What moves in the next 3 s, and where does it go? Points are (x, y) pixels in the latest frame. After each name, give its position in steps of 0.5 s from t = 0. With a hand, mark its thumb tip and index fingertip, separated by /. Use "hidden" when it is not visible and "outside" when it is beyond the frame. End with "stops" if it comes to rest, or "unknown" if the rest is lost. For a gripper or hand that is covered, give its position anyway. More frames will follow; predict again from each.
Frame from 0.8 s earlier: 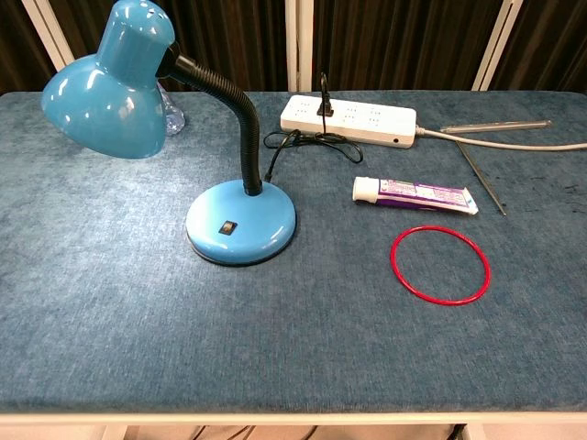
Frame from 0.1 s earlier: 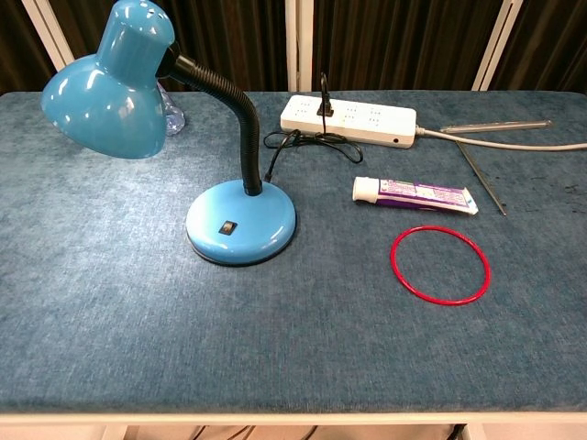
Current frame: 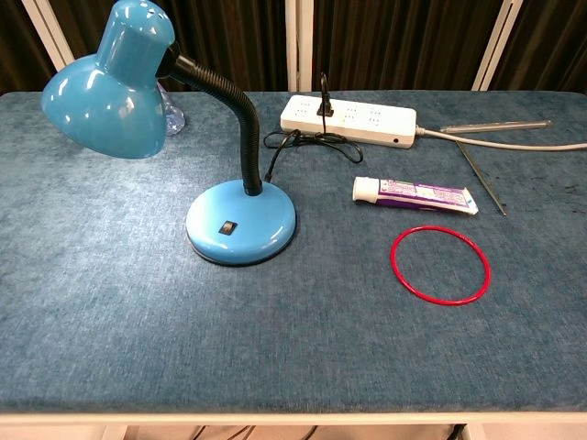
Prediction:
five-fingered robot hand: outside (72, 267)/(128, 197) (115, 266)/(171, 198) (161, 269)/(214, 207) (174, 277)/(229, 223) (177, 279)/(232, 227) (154, 274)/(208, 220)

